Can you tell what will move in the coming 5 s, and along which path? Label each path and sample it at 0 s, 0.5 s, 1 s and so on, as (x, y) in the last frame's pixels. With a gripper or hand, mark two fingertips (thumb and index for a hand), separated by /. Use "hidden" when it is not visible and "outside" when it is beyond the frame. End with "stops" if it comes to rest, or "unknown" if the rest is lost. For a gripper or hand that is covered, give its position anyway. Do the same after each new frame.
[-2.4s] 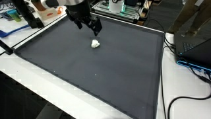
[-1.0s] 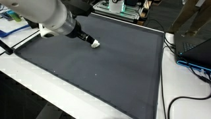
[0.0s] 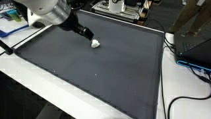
teal scoop with black block handle: hidden hidden hidden hidden hidden hidden hidden hidden (203, 17) (196, 17) (173, 13)
human hand: outside outside outside outside outside outside outside outside outside (202, 13)/(200, 19) (174, 12)/(171, 17)
gripper: (76, 31)/(90, 38) (75, 23)/(90, 30) (78, 18)/(92, 25) (78, 19)/(92, 26) (72, 18)/(86, 24) (79, 13)/(92, 18) (79, 14)/(92, 18) (83, 13)/(97, 18) (89, 6)/(103, 10) (89, 6)/(103, 10) (96, 5)/(110, 7)

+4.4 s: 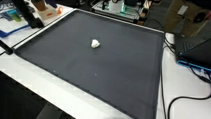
teal scoop with black block handle: (199, 18) (180, 13) (144, 12) (122, 15) (117, 14) (117, 12) (117, 12) (117, 12) (117, 12) stops
human hand: (206, 13)/(204, 19) (182, 13)/(180, 18) (140, 7)/(138, 12) (122, 13)/(119, 17) (117, 13)/(114, 16) (117, 11)/(112, 14) (117, 11)/(112, 14) (117, 11)/(113, 14) (116, 11)/(112, 14) (166, 3)/(165, 8) outside
gripper: (89, 6)/(103, 10) (96, 6)/(109, 8) (98, 5)/(111, 7) (103, 4)/(117, 6) (107, 3)/(119, 5) (109, 4)/(118, 5) (109, 3)/(119, 4) (111, 3)/(118, 4) (112, 3)/(119, 4) (113, 2)/(120, 2) outside/(120, 0)

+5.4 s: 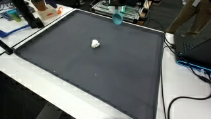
teal scoop with black block handle: (117, 10) (112, 9) (108, 9) (105, 10) (103, 12) (99, 16) (96, 22) (95, 25) (94, 29) (93, 31) (93, 33)
gripper: outside/(120, 0) outside outside outside (96, 1)/(105, 2) (93, 4)/(101, 6) (90, 12)/(98, 14) (90, 16)/(97, 18) (89, 22)/(96, 24) (88, 25)/(95, 27) (87, 27)/(94, 29)

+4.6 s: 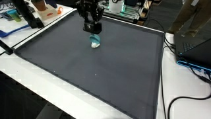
teal scoop with black block handle: (93, 32) (93, 33) (92, 35) (90, 36) (94, 31) (106, 19) (117, 9) (122, 5) (125, 4) hidden hidden
human hand: outside outside outside outside outside outside (200, 14)/(200, 17) (175, 10)/(174, 14) (145, 5)/(144, 10) (147, 5)/(148, 9) outside
gripper: (88, 25)/(95, 28) (87, 27)/(94, 29) (85, 29)/(92, 31) (83, 32)/(89, 34) (85, 27)/(92, 29) (97, 12)/(105, 13) outside outside outside outside outside

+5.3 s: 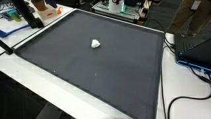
gripper: (103, 3)/(117, 5) (103, 3)/(116, 5) (94, 13)/(107, 16) (94, 30)/(105, 33) (94, 34)/(105, 37) (96, 34)/(108, 36) (95, 31)/(107, 34) (98, 30)/(111, 32) (96, 28)/(110, 31) (94, 29)/(108, 31) (94, 29)/(107, 32)

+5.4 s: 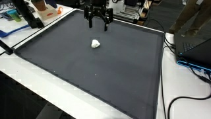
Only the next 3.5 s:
gripper: (92, 28)/(106, 31) (90, 27)/(104, 31) (87, 26)/(102, 29) (85, 25)/(100, 29) (84, 27)/(99, 32) (82, 26)/(97, 32) (80, 29)/(94, 34) (77, 32)/(91, 38)

